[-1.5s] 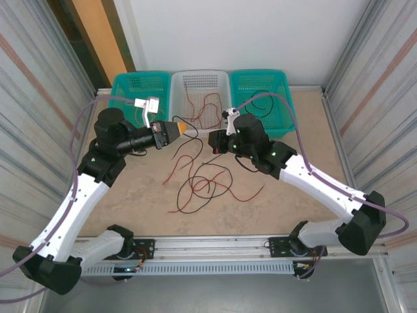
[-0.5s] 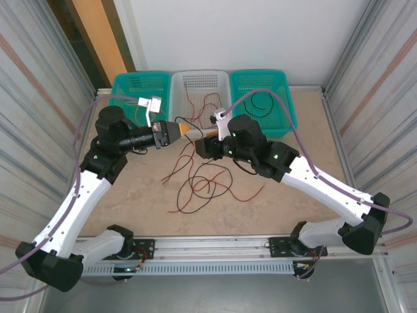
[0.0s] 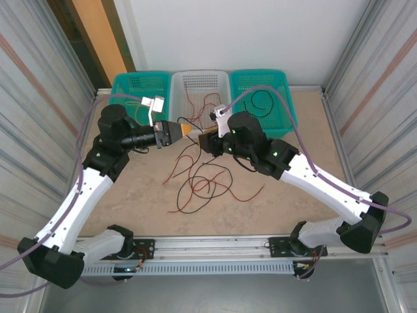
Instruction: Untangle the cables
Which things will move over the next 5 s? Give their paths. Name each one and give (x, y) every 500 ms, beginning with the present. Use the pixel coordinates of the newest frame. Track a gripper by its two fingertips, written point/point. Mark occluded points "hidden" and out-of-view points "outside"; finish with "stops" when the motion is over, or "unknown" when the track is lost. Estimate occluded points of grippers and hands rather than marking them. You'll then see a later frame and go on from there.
black cable: (189, 146) (212, 123) (236, 101) (260, 102) (262, 116) stops
robot's left gripper: (190, 129)/(191, 129) (191, 131)/(192, 131) (184, 129)/(191, 131) (165, 141)/(179, 143) (161, 152)/(177, 154) (188, 180)/(196, 180) (186, 184)/(192, 184) (177, 183)/(185, 182) (179, 181)/(186, 180) (184, 174)/(191, 174) (180, 173)/(189, 172)
robot's right gripper: (200, 136)/(205, 133) (202, 133)/(202, 133) (229, 116)/(229, 116) (264, 99)/(273, 102) (258, 114)/(273, 118) (258, 176)/(271, 179) (239, 174)/(250, 177) (225, 169)/(236, 170) stops

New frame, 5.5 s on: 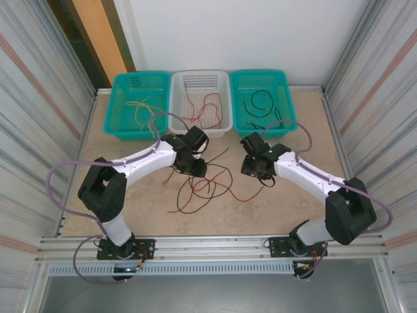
red cable: (216, 194) (216, 194) (216, 194) (216, 192) (225, 168) (231, 158) (235, 158) (220, 129) (202, 89) (198, 104) (199, 110)
black cable: (197, 193) (197, 193) (197, 193) (197, 193) (204, 188) (210, 184) (214, 183) stops
red cable: (193, 173) (193, 173) (193, 173) (193, 174) (200, 177) (203, 181) stops
robot's left gripper: (194, 172)/(202, 174) (202, 172)/(210, 176) (200, 169)/(208, 173) (199, 167)/(208, 171) (204, 148)/(215, 157) (218, 147)/(228, 156) (224, 153)/(227, 156) (220, 151)/(221, 151) (195, 87)/(196, 87) (182, 76)/(193, 74) (171, 114)/(182, 114)
robot's right gripper: (246, 170)/(256, 172) (256, 186)/(265, 188) (250, 193)/(257, 195) (253, 189)/(253, 189) (255, 143)/(255, 143) (255, 135)/(255, 135) (257, 131)/(257, 131) (259, 132)/(272, 131) (262, 143)/(276, 146) (262, 149)/(274, 152) (247, 154)/(259, 157)

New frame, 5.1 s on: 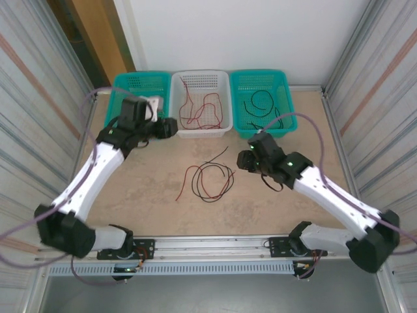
black cable: (212, 175) (212, 175) (212, 175) (211, 171) (210, 164) (212, 157) (214, 150) (205, 143) (198, 138) (196, 146) (211, 153)
black cable: (214, 183) (214, 183) (214, 183) (213, 184) (217, 188) (221, 193) stops
red cable: (205, 183) (205, 183) (205, 183) (203, 186) (201, 190) (200, 193) stops
robot's left gripper: (166, 126)/(177, 126) (165, 169)/(174, 167) (167, 168)/(176, 166) (167, 163)/(177, 161) (181, 148)/(192, 148) (203, 153)/(209, 156) (205, 141)/(206, 141) (193, 130)/(194, 130) (189, 124)/(189, 124) (186, 123)/(186, 122) (183, 134)/(188, 128)
robot's right gripper: (242, 159)/(253, 161) (226, 162)/(235, 164) (222, 147)/(227, 149) (222, 147)/(222, 147) (218, 128)/(218, 128) (225, 123)/(225, 123) (231, 128)/(244, 126) (203, 155)/(217, 152) (193, 159)/(198, 158) (194, 159)/(194, 159) (208, 145)/(208, 145)

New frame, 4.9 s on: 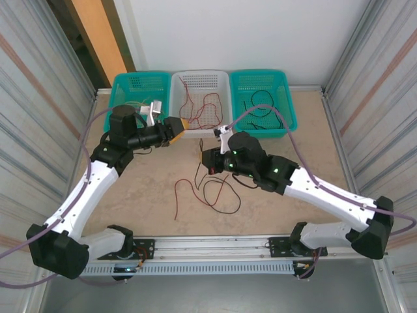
black cable: (201, 164) (251, 110) (259, 106) (253, 112) stops
black cable: (222, 195) (222, 195) (222, 195) (222, 195) (222, 195) (222, 195) (224, 190) (226, 161) (222, 156) (220, 151) (230, 142)
robot's left gripper: (184, 132)/(188, 126) (184, 150)/(190, 146) (184, 161)/(192, 159) (187, 167)/(196, 164) (198, 184)/(206, 183) (203, 191)/(208, 191) (209, 176)/(210, 176) (210, 150)/(210, 150) (208, 144)/(208, 144) (205, 141)/(205, 141) (198, 144)/(204, 145)
robot's right gripper: (202, 154)/(202, 154) (258, 92)/(258, 92) (265, 77)/(270, 79) (246, 116)/(257, 119) (235, 178)/(246, 178) (238, 170)/(250, 172) (236, 165)/(249, 167) (224, 164)/(238, 164) (206, 165)/(220, 160) (210, 163)/(215, 161) (216, 158)/(216, 158)

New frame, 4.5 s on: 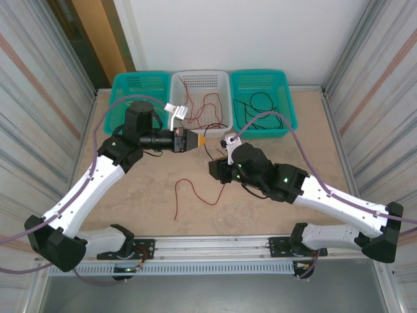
black cable: (220, 151) (230, 142) (240, 133) (242, 129) (239, 129) (236, 130) (235, 131) (224, 130) (208, 130) (207, 134) (206, 137)
robot's left gripper: (205, 141)/(205, 141) (198, 144)/(204, 145) (212, 161)/(219, 174) (221, 159)/(226, 170) (220, 159)/(224, 168) (224, 161)/(225, 164) (223, 159)/(224, 162) (222, 159)/(222, 159) (204, 141)/(204, 142) (207, 144)/(207, 144) (207, 144)/(207, 144)
robot's right gripper: (210, 163)/(215, 161) (216, 158)/(216, 158) (231, 136)/(231, 136) (222, 134)/(222, 134) (220, 135)/(220, 135) (219, 137)/(219, 137) (216, 138)/(216, 138) (215, 140)/(225, 138) (224, 147)/(238, 144) (207, 158)/(216, 155) (211, 157)/(213, 156)

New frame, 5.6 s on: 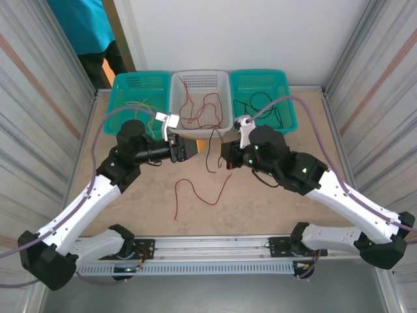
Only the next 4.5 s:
black cable: (214, 151) (262, 103) (259, 109) stops
red cable: (201, 195) (201, 195) (201, 195) (201, 195) (201, 195) (200, 188) (194, 152) (198, 128) (200, 113) (200, 113)
robot's left gripper: (199, 142)/(204, 145) (186, 156)/(195, 156) (175, 166)/(187, 164) (171, 177)/(184, 176) (165, 171)/(177, 169) (151, 168)/(162, 163) (145, 164)/(158, 158) (114, 149)/(137, 142) (113, 157)/(135, 152) (126, 148)/(148, 148)
robot's right gripper: (221, 145)/(221, 145) (255, 90)/(255, 90) (260, 84)/(270, 86) (230, 139)/(241, 139) (212, 182)/(222, 178) (196, 202)/(203, 198) (193, 133)/(193, 133) (205, 108)/(221, 108) (278, 126)/(304, 129) (282, 153)/(303, 157)

